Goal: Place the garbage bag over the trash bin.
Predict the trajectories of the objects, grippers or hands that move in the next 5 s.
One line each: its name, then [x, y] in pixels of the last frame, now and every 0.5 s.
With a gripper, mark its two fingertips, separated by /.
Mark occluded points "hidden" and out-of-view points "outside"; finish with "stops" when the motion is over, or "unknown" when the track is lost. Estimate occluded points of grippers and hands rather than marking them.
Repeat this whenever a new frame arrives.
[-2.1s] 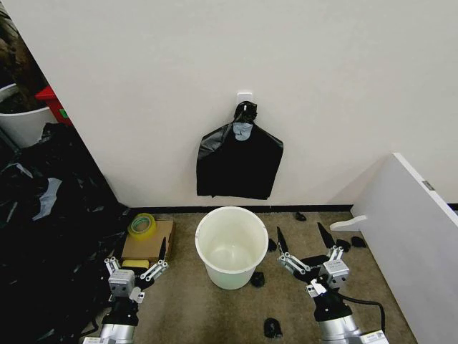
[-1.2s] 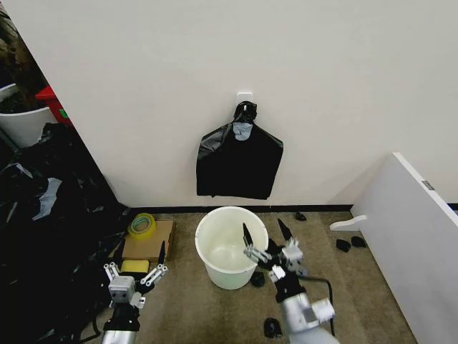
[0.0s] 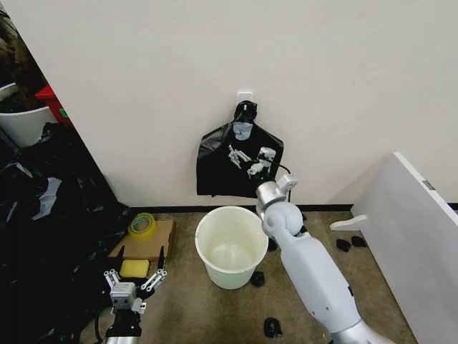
black garbage bag: [239, 159] [239, 159] [240, 160] [241, 160] [243, 164] [243, 180] [240, 201] [241, 214] [242, 226] [242, 231] [242, 231]
robot's left gripper: [125, 249]/[161, 249] [125, 249]/[161, 249] [126, 250]/[162, 250] [128, 250]/[164, 250] [131, 247]/[166, 248] [130, 245]/[165, 245] [130, 244]/[165, 244] [130, 244]/[165, 244] [148, 204]/[180, 213] [169, 206]/[191, 228] [198, 204]/[218, 222]
robot's right gripper: [250, 143]/[230, 140] [243, 134]/[233, 132] [242, 134]/[242, 134] [246, 169]/[246, 169] [242, 209]/[242, 209] [231, 237]/[231, 237] [226, 247]/[225, 247] [228, 243]/[227, 243] [220, 259]/[220, 259] [211, 257]/[211, 258] [216, 258]/[216, 259]

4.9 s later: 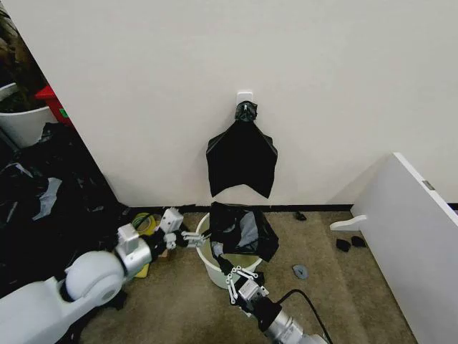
black garbage bag: [242, 231] [242, 231] [241, 229] [240, 226] [236, 217] [233, 208] [229, 199] [250, 229] [238, 234] [235, 235] [235, 235]
robot's left gripper: [195, 206]/[216, 225] [213, 211]/[232, 229] [219, 219]/[229, 227] [220, 226]/[220, 226] [210, 191]/[211, 191] [205, 185]/[205, 185] [207, 178]/[207, 178] [220, 192]/[221, 192] [220, 203]/[220, 203] stops
robot's right gripper: [216, 258]/[216, 258] [217, 258]/[217, 258] [219, 255]/[219, 255] [220, 251]/[220, 251] [226, 246]/[220, 252] [263, 234]/[239, 248] [285, 240]/[254, 261] [307, 221]/[280, 217] [299, 247]/[275, 237] [281, 259]/[260, 247] [271, 259]/[260, 254]

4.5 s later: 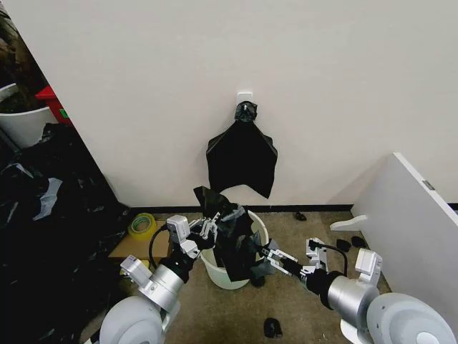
black garbage bag: [235, 235] [235, 235] [234, 234] [235, 234] [234, 234] [233, 234] [233, 234] [235, 232] [239, 233] [237, 237] [225, 232]
robot's left gripper: [221, 205]/[221, 205] [221, 205]/[221, 205] [222, 205]/[222, 205] [222, 205]/[222, 205] [221, 206]/[221, 206] [221, 206]/[222, 206] [222, 207]/[222, 207] [221, 209]/[221, 209] [227, 216]/[227, 216] [233, 235]/[233, 235] [226, 224]/[226, 224]
robot's right gripper: [281, 259]/[260, 247] [271, 259]/[260, 254] [270, 259]/[270, 259] [270, 230]/[270, 230] [275, 257]/[266, 251] [280, 267]/[260, 254] [268, 263]/[257, 254] [266, 247]/[265, 247] [273, 231]/[273, 231] [270, 219]/[270, 219] [243, 222]/[243, 222]

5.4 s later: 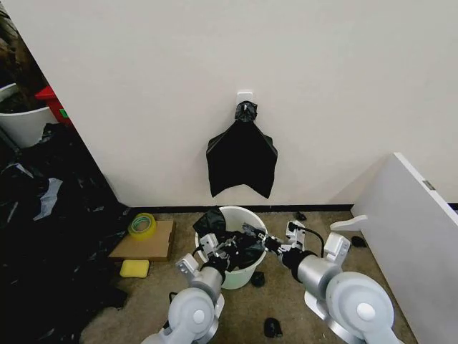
black garbage bag: [228, 239] [228, 244] [228, 249] [228, 253] [229, 255] stops
robot's left gripper: [237, 234]/[237, 234] [221, 235]/[221, 235] [203, 251]/[203, 251] [196, 265]/[196, 265] [196, 262]/[196, 262] [193, 267]/[199, 265] [170, 270]/[190, 262] [159, 252]/[184, 245] [162, 244]/[193, 246] [153, 261]/[187, 262] [157, 267]/[190, 266]
robot's right gripper: [255, 231]/[255, 231] [263, 248]/[263, 248] [264, 267]/[264, 267] [261, 275]/[261, 275] [262, 271]/[262, 271] [265, 271]/[260, 270] [277, 268]/[258, 269] [287, 257]/[258, 261] [292, 227]/[270, 237] [255, 204]/[241, 216] [246, 209]/[236, 217]

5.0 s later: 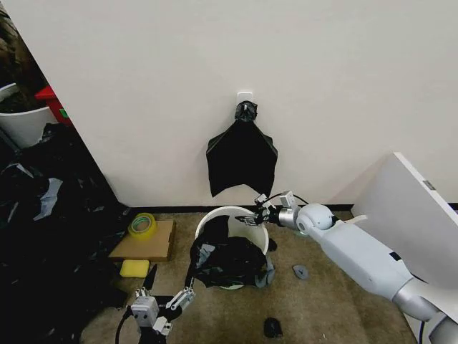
black garbage bag: [229, 258] [229, 248] [229, 237] [228, 232] [218, 235] [211, 244] [212, 248] stops
white trash bin: [231, 247] [235, 239] [240, 230] [244, 231] [238, 237] [230, 246] [229, 250] stops
robot's left gripper: [157, 267]/[190, 266] [157, 266]/[190, 263] [155, 264]/[187, 261] [154, 253]/[185, 249] [153, 251]/[184, 247] [151, 254]/[182, 250] [151, 254]/[182, 250] [152, 254]/[183, 250] [155, 257]/[185, 255] [160, 257]/[189, 254] [167, 256]/[193, 252]
robot's right gripper: [246, 209]/[236, 217] [243, 214]/[242, 215] [248, 212]/[248, 212] [272, 209]/[272, 209] [267, 223]/[267, 223] [258, 235]/[258, 235] [260, 238]/[257, 236] [283, 230]/[263, 227] [236, 235]/[215, 243] [227, 237]/[217, 240] [223, 240]/[223, 240]

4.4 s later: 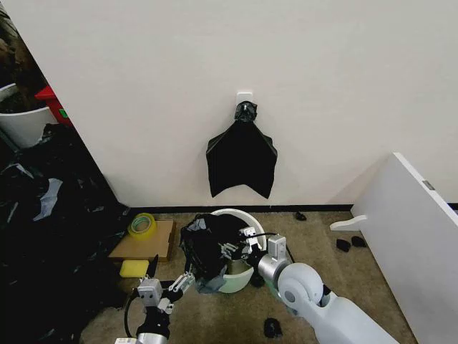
black garbage bag: [211, 249] [212, 249] [212, 249] [213, 249] [214, 249] [211, 247] [210, 247] [214, 252] [218, 254] [222, 253] [224, 252]
white trash bin: [229, 250] [229, 250] [229, 250] [229, 250] [230, 250] [228, 251] [219, 245] [213, 248] [211, 253] [210, 255] [210, 257]
robot's left gripper: [159, 257]/[189, 255] [164, 257]/[192, 253] [175, 243]/[199, 238] [185, 250]/[208, 244] [194, 251]/[209, 247] [197, 250]/[198, 250] [185, 244]/[186, 244] [181, 250]/[182, 250] [178, 254]/[179, 254] [177, 255]/[177, 255] [175, 258]/[175, 258]
robot's right gripper: [228, 236]/[215, 240] [223, 238]/[223, 239] [224, 240]/[224, 240] [223, 239]/[223, 239] [224, 240]/[224, 240] [224, 240]/[224, 240] [232, 238]/[232, 238] [252, 233]/[252, 233] [256, 235]/[256, 235] [277, 235]/[276, 235] [285, 232]/[285, 232]

